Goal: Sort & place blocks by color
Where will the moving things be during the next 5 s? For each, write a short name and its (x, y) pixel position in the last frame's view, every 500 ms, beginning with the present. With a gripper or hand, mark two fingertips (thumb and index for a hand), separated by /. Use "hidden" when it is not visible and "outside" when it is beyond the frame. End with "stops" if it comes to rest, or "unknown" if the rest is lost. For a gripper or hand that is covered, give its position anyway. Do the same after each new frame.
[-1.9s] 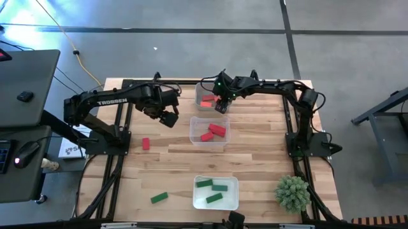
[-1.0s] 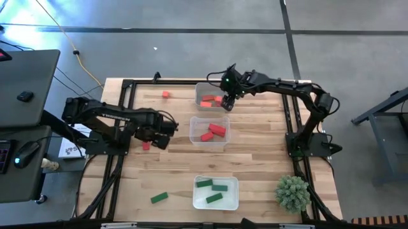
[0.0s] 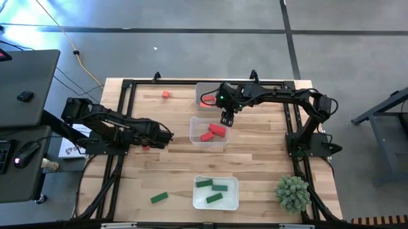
red rectangular block: (146, 144) (146, 144) (146, 144) hidden (170, 120) (180, 108) (183, 103) (192, 105) (198, 120) (201, 132) (201, 132)
robot's left gripper: (142, 143)/(149, 144) (143, 145)/(150, 146) (145, 144)/(149, 145) (154, 137)/(157, 139) (167, 123)/(171, 124) (179, 109)/(181, 111) (182, 103)/(184, 106) (190, 103)/(191, 107) (199, 120)/(200, 124) (200, 131)/(200, 135) (201, 128)/(202, 134)
robot's right gripper: (223, 115)/(226, 108) (223, 115)/(226, 108) (223, 115)/(226, 108) (225, 112)/(228, 105) (220, 91)/(224, 84) (219, 80)/(224, 73) (218, 78)/(225, 74) (220, 75)/(227, 72) (220, 74)/(228, 71) (221, 74)/(228, 71) (223, 76)/(231, 73)

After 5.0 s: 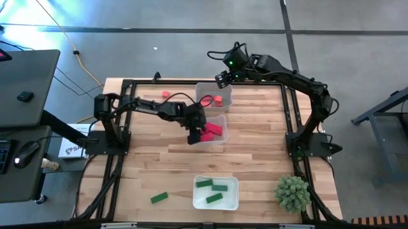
robot's left gripper: (201, 128)/(202, 134) (204, 119)/(204, 127) (198, 100)/(200, 108) (181, 82)/(187, 87) (165, 76)/(173, 78) (162, 81)/(170, 82) (161, 87)/(169, 90) (161, 92)/(169, 94) (162, 94)/(169, 97) (165, 95)/(168, 97) (169, 88)/(172, 90)

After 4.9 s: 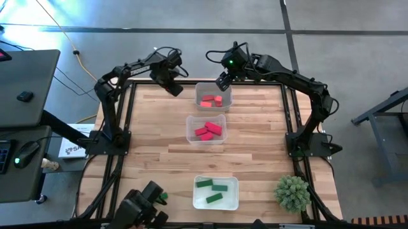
orange-red cube: hidden hidden hidden (208, 88) (209, 97) (209, 99) stops
robot's left gripper: (167, 90)/(170, 92) (184, 78)/(186, 81) (202, 80)/(203, 83) (207, 88)/(208, 91) (204, 96)/(206, 99) (205, 99)/(206, 102) (204, 98)/(207, 103) (203, 95)/(206, 100) (189, 103)/(193, 109) (181, 117)/(182, 125) (172, 134)/(174, 143)
robot's right gripper: (222, 76)/(228, 70) (219, 73)/(226, 68) (225, 59)/(234, 55) (229, 55)/(237, 52) (229, 56)/(237, 52) (230, 57)/(237, 53) (230, 59)/(237, 55) (229, 62)/(237, 57) (232, 75)/(238, 69) (231, 89)/(236, 84) (228, 95)/(234, 89)

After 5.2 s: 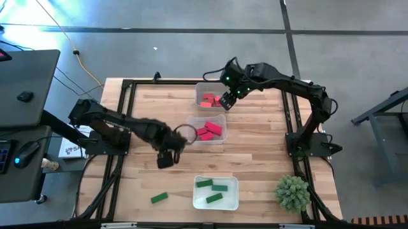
green rectangular block: (159, 198) (159, 198) (159, 198) hidden hidden hidden hidden hidden (193, 171) (208, 182) (214, 176)
robot's left gripper: (166, 144)/(168, 153) (159, 166)/(160, 176) (160, 183)/(160, 193) (157, 193)/(159, 202) (156, 193)/(159, 202) (157, 193)/(159, 201) (160, 194)/(161, 197) (173, 177)/(173, 181) (194, 169)/(193, 173) (208, 182)/(207, 186) (213, 176)/(213, 179)
robot's right gripper: (226, 99)/(232, 94) (223, 109)/(229, 103) (223, 110)/(229, 104) (223, 110)/(229, 104) (223, 110)/(229, 104) (223, 110)/(229, 104) (222, 111)/(228, 105) (222, 113)/(228, 108) (221, 105)/(228, 99) (222, 95)/(229, 89) (224, 84)/(230, 77)

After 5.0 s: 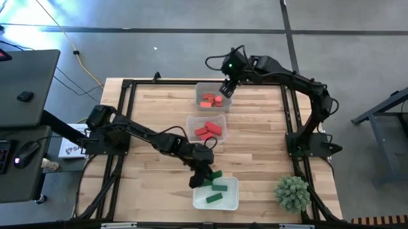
green rectangular block: (214, 176) (210, 182) (209, 189) (207, 195) stops
robot's left gripper: (213, 176)/(213, 179) (210, 182)/(209, 185) (210, 181)/(210, 185) (212, 178)/(212, 184) (217, 161)/(216, 168) (191, 136)/(190, 143) (165, 125)/(165, 132) (155, 121)/(155, 127) (157, 126)/(157, 132) (159, 126)/(160, 132) (159, 124)/(160, 129)
robot's right gripper: (224, 84)/(230, 77) (231, 73)/(236, 67) (232, 72)/(237, 66) (231, 73)/(235, 67) (226, 86)/(229, 80) (214, 96)/(217, 90) (194, 103)/(196, 96) (189, 104)/(191, 96) (189, 102)/(191, 94) (211, 98)/(212, 89) (246, 96)/(248, 86)

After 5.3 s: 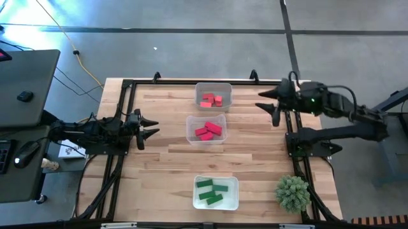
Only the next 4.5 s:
human hand: outside outside outside outside outside outside outside (4, 162)/(14, 154) (12, 157)/(24, 148) (12, 157)/(23, 148)
robot's right gripper: (254, 103)/(257, 94) (259, 122)/(259, 115) (256, 132)/(255, 125) stops

